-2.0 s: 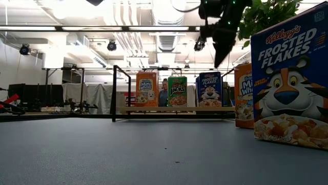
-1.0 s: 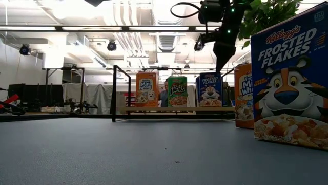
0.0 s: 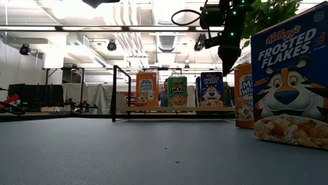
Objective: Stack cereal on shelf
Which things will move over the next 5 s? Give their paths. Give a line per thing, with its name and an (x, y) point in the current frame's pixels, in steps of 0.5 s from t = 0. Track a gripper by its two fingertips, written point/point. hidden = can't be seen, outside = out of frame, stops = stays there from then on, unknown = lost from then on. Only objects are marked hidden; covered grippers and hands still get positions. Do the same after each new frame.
robot's left gripper: outside outside (119, 2)/outside (121, 7)/(113, 0) (121, 7)/(112, 1) (121, 7)/(112, 2) stops
robot's right gripper: (224, 77)/(224, 77) (216, 75)/(216, 75) (207, 66)/(207, 66) (209, 73)/(209, 73) (205, 68)/(205, 68) (214, 79)/(214, 79) (212, 79)/(212, 79) (200, 71)/(200, 71) (203, 75)/(203, 75) (202, 71)/(202, 71) (203, 71)/(203, 71)

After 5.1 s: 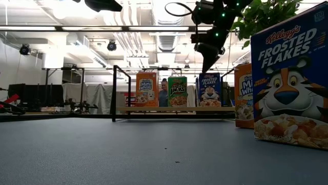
green Apple Jacks box: hidden hidden hidden hidden hidden hidden hidden hidden (9, 62) (59, 60) (122, 58)
robot's left gripper: (120, 9)/(111, 4) (120, 10)/(111, 3) outside (98, 5)/outside (19, 3)/outside outside outside outside outside (90, 4)/outside (142, 16)/(141, 15)
robot's right gripper: (203, 73)/(203, 73) (194, 57)/(194, 57) (175, 33)/(175, 33) (172, 36)/(172, 36) (170, 32)/(170, 32) (171, 34)/(171, 34) (172, 37)/(172, 37) (172, 37)/(172, 37) (178, 39)/(178, 39) (188, 26)/(188, 26) (198, 17)/(198, 17)

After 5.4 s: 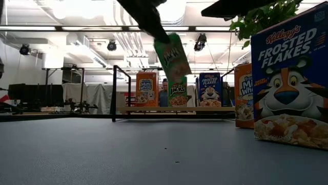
green Apple Jacks box: (172, 57) (176, 68) (180, 79) (182, 87) (183, 88) (183, 89) (179, 90) stops
robot's left gripper: (167, 40)/(167, 40) (174, 64)/(174, 64) (177, 70)/(178, 70) (178, 68)/(180, 68) (182, 59)/(184, 59) (183, 71)/(183, 71) (179, 72)/(179, 72) (179, 71)/(179, 71) (179, 59)/(179, 60) (173, 73)/(173, 73) (173, 73)/(173, 73)

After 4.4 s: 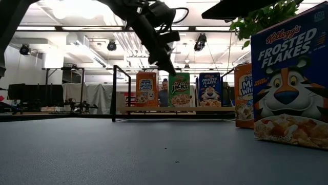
robot's left gripper: (174, 73)/(174, 73) (173, 73)/(173, 73) (172, 74)/(172, 74) (172, 74)/(172, 74) (172, 74)/(172, 74) (157, 55)/(157, 55) (153, 47)/(153, 47) outside outside outside (131, 4)/(131, 4)
robot's right gripper: (201, 16)/(201, 16) (201, 16)/(201, 16) (201, 16)/(201, 16) (201, 16)/(201, 16) (201, 16)/(201, 16) (201, 16)/(201, 16) (202, 15)/(202, 15) (229, 4)/(229, 4) (269, 40)/(270, 40) (268, 54)/(274, 57) (255, 73)/(264, 76)

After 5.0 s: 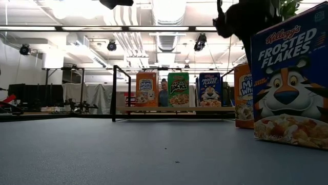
orange Mini-Wheats box: (253, 96) (242, 85) (210, 67) (165, 55) (155, 71) (154, 80) (149, 80) (149, 86) stops
robot's left gripper: (131, 4)/(131, 4) (126, 13)/(126, 13) (115, 13)/(115, 13) (108, 16)/(108, 16) (105, 14)/(105, 14) (106, 15)/(106, 15) stops
robot's right gripper: (255, 73)/(264, 76) (256, 73)/(261, 74) (209, 51)/(214, 55) (165, 37)/(167, 40) (160, 65)/(160, 65) (156, 71)/(156, 71) (153, 70)/(153, 70) (152, 78)/(152, 78) (150, 75)/(151, 75) (148, 67)/(150, 67) (165, 65)/(166, 65)

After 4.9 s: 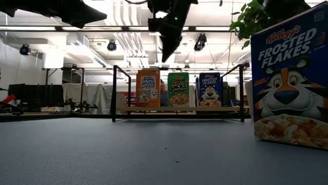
blue Frosted Flakes box: (296, 81) (296, 81) (296, 81) (296, 81) (296, 81) (296, 81) (296, 81) (296, 81) (296, 82) (253, 60) (200, 60)
robot's right gripper: (162, 62)/(163, 63) (162, 74)/(162, 74) (157, 72)/(157, 72) (160, 64)/(160, 64) (158, 26)/(158, 26) outside outside (303, 25)/(314, 35) (301, 35)/(306, 40) (256, 21)/(260, 28) (197, 40)/(197, 42)

